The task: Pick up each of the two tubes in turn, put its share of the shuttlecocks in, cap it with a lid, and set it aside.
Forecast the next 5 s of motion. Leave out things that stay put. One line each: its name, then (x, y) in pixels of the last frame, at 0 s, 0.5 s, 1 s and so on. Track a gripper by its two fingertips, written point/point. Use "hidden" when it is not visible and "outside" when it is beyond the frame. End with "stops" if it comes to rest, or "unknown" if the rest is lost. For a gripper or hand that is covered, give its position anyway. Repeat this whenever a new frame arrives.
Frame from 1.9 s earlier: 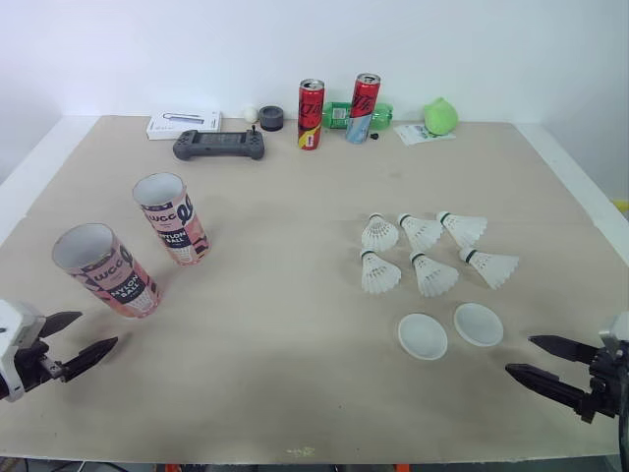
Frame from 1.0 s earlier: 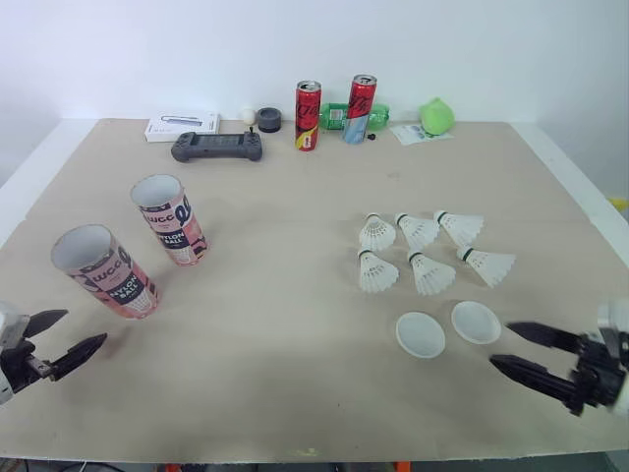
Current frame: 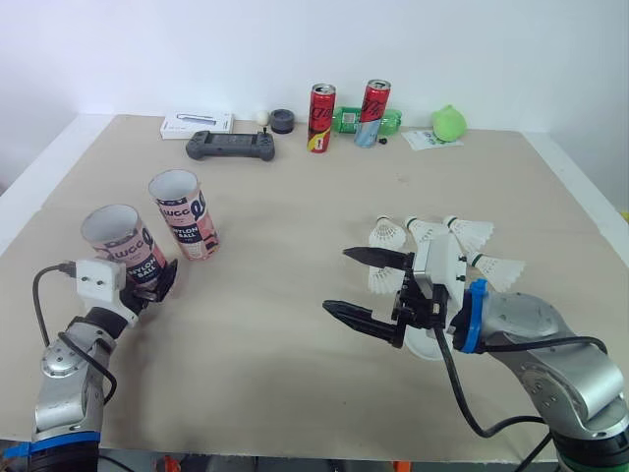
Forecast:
pink shuttlecock tube: (128, 254) (126, 258) (161, 268) (196, 278) (213, 281) (233, 275) (244, 269) (251, 265) (258, 260) (276, 247) (284, 247)
white shuttlecock: (384, 273) (384, 273) (383, 273) (382, 272) (382, 272) (345, 256) hidden hidden hidden hidden hidden
left gripper: (124, 257)/(177, 260) (122, 261)/(173, 263) (153, 254)/(185, 276) (184, 248)/(197, 290) (199, 246)/(205, 292) (214, 251)/(224, 290) (225, 247)/(235, 286) (236, 240)/(244, 282) (246, 234)/(252, 277) (264, 221)/(267, 265) (270, 221)/(274, 266)
right gripper: (322, 304)/(343, 252) (325, 310)/(345, 258) (333, 299)/(362, 263) (340, 289)/(379, 268) (353, 273)/(381, 268) (338, 272)/(351, 269) (352, 278)/(373, 272) (374, 285)/(409, 274) (396, 292)/(445, 277) (394, 277)/(436, 274) (417, 272)/(429, 274)

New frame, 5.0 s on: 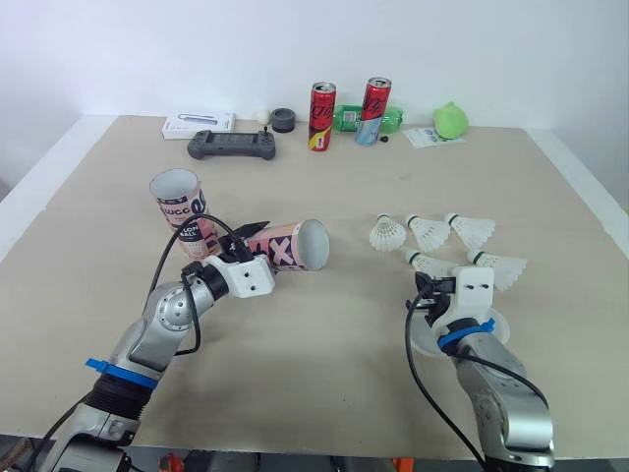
pink shuttlecock tube: (284, 247) (293, 244) (292, 243) (290, 243) (290, 241) (292, 239) (292, 237) (290, 237) (292, 236) stops
white shuttlecock: (432, 267) (358, 229) (328, 243) hidden hidden hidden hidden hidden hidden hidden hidden
white shuttlecock: (387, 233) (388, 233) (388, 233) (388, 233) (387, 232) (375, 222) (360, 219) (356, 212) (330, 224) (320, 231) hidden
left gripper: (270, 221)/(274, 266) (279, 217)/(283, 264) (277, 218)/(282, 264) (274, 220)/(281, 264) (273, 219)/(281, 262) (274, 217)/(283, 261) (275, 216)/(284, 261) (271, 218)/(282, 261) (274, 218)/(284, 260) (279, 215)/(288, 258) (279, 215)/(289, 258)
right gripper: (417, 272)/(429, 274) (348, 246)/(374, 244) (321, 263)/(345, 254) (340, 248)/(372, 240) (353, 236)/(387, 230) (356, 229)/(376, 226) (350, 236)/(365, 232) (357, 234)/(374, 228) (329, 255)/(341, 228) (318, 250)/(323, 231) (305, 239)/(305, 233)

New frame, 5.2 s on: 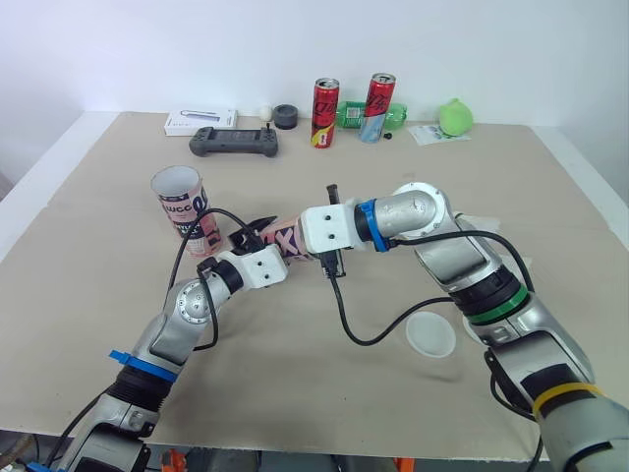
pink shuttlecock tube: (296, 236) (297, 238) (308, 258) (314, 270) stops
white shuttlecock: (503, 268) (496, 268) (496, 267) (495, 265) (495, 265) (493, 264) stops
white shuttlecock: (476, 229) hidden hidden (467, 226) stops
white round lid: (430, 334) (429, 332) (427, 330) (426, 328) (428, 327) (377, 245) (328, 231) (319, 240) stops
left gripper: (278, 215)/(288, 259) (283, 215)/(291, 260) (295, 254)/(324, 284) (303, 277)/(344, 298) stops
right gripper: (293, 239)/(293, 233) (325, 230)/(326, 225) (386, 284)/(386, 257) (421, 316)/(421, 283) (419, 313)/(421, 303) (368, 226)/(370, 218) (317, 211)/(318, 203) (307, 222)/(308, 214) (308, 229)/(309, 222) (310, 236)/(310, 229) (311, 243)/(311, 237)

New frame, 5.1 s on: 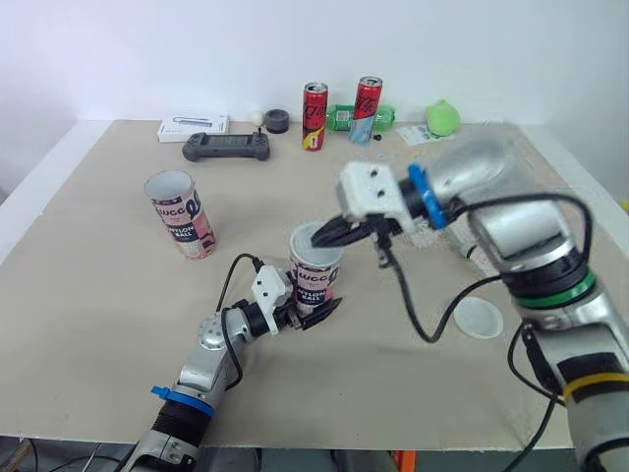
pink shuttlecock tube: (314, 270) (311, 273) (308, 276) (304, 278) (294, 276) (323, 273) (505, 265) (615, 283) (617, 319) (617, 328) (619, 336)
pink shuttlecock tube: (181, 214) (178, 216) (176, 217) (174, 218) (174, 218) (175, 217) (182, 215) (184, 216) (182, 220) (186, 217) (196, 210)
white shuttlecock: (422, 228) (421, 229) (420, 230) (419, 230) (419, 230) (420, 230) (427, 231) (428, 231) (425, 230) (429, 232) (439, 235)
white shuttlecock: (490, 263) (490, 263) (489, 264) (489, 265) (489, 265) (491, 265) (497, 268) (499, 267) (496, 265) (502, 268) (510, 274)
white shuttlecock: (464, 224) (463, 225) (462, 226) (462, 226) (462, 226) (463, 227) (470, 229) (472, 229) (468, 226) (473, 228) (482, 233)
white round lid: (316, 243) (313, 246) (309, 249) (305, 252) (295, 251) (287, 250) hidden hidden hidden hidden hidden
left gripper: (302, 277)/(342, 298) (299, 278)/(336, 304) (295, 279)/(330, 310) (289, 281)/(320, 315) (268, 284)/(295, 318) (268, 281)/(292, 317) (355, 257)/(377, 298) (409, 257)/(429, 303) (401, 278)/(421, 323) (330, 268)/(358, 301) (213, 253)/(253, 265)
right gripper: (312, 244)/(312, 238) (320, 267)/(327, 248) (329, 290)/(342, 258) (331, 309)/(348, 268) (303, 309)/(320, 274) (316, 304)/(335, 276) (493, 277)/(519, 262) (605, 281)/(627, 274) (607, 322)/(627, 315) (514, 325)/(546, 305) (342, 296)/(372, 255)

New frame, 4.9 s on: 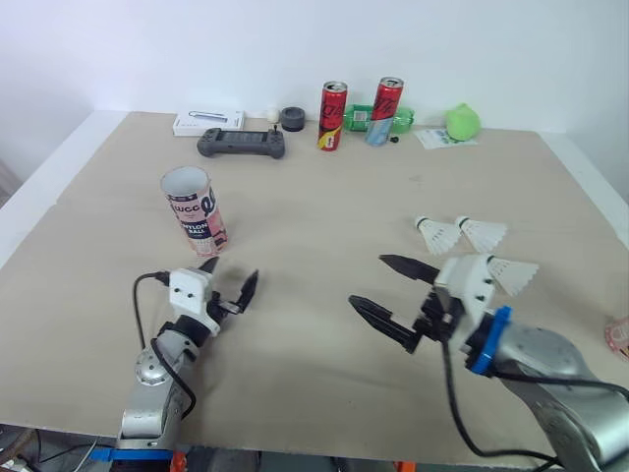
pink shuttlecock tube: (195, 211) (201, 205) (200, 204) (200, 203) (201, 203) (213, 204) (257, 215) (261, 210) (265, 211) (270, 214) (271, 215)
white shuttlecock: (438, 235) (439, 235) (436, 234) (436, 234) (436, 234) (436, 234) (432, 232) (426, 230) (380, 223) (312, 215) hidden
left gripper: (218, 257)/(258, 270) (195, 238)/(236, 244) (191, 220)/(234, 224) (192, 218)/(234, 222) (193, 215)/(234, 219) (199, 218)/(234, 226) (233, 201)/(248, 234) (235, 194)/(250, 230) (239, 195)/(253, 230) (245, 199)/(257, 233) (246, 200)/(258, 233)
right gripper: (349, 298)/(379, 257) (313, 289)/(341, 248) (310, 286)/(337, 245) (309, 287)/(337, 245) (308, 287)/(336, 246) (337, 265)/(374, 233) (400, 253)/(440, 241) (404, 236)/(427, 232) (369, 238)/(383, 227) (303, 245)/(318, 221) (426, 233)/(472, 222)

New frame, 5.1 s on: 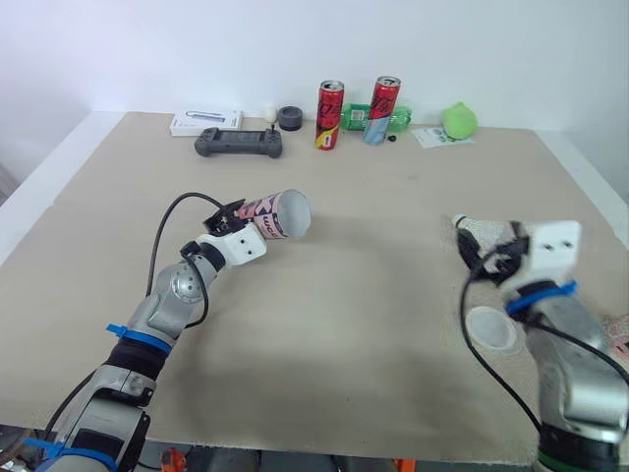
pink shuttlecock tube: (617, 335) (615, 327) (618, 334) (612, 320) (613, 323) (614, 326) (612, 323) stops
pink shuttlecock tube: (271, 215) (283, 222) (281, 221) (287, 229) stops
white shuttlecock: (505, 271) (501, 266) (513, 267) (400, 219) (328, 231) (313, 226) (314, 227) hidden hidden hidden hidden
white shuttlecock: (479, 231) (474, 229) (480, 231) (467, 225) (470, 227) (472, 228) (470, 227) (400, 227) (330, 226) hidden hidden
white round lid: (491, 328) (486, 324) (492, 327) (479, 318) hidden (484, 321) (483, 320) hidden hidden hidden hidden
left gripper: (246, 200)/(258, 233) (259, 203)/(269, 239) (258, 202)/(267, 238) (264, 210)/(273, 245) (263, 208)/(274, 244) (264, 209)/(275, 244) (265, 209)/(276, 245) stops
right gripper: (460, 229)/(514, 222) (473, 271)/(521, 269) (495, 269)/(511, 270) (386, 232)/(411, 230) (341, 244)/(369, 234) (438, 223)/(484, 214) (440, 224)/(466, 218) (381, 232)/(405, 227) (321, 239)/(344, 235) (307, 234)/(318, 229) (292, 229)/(292, 223)

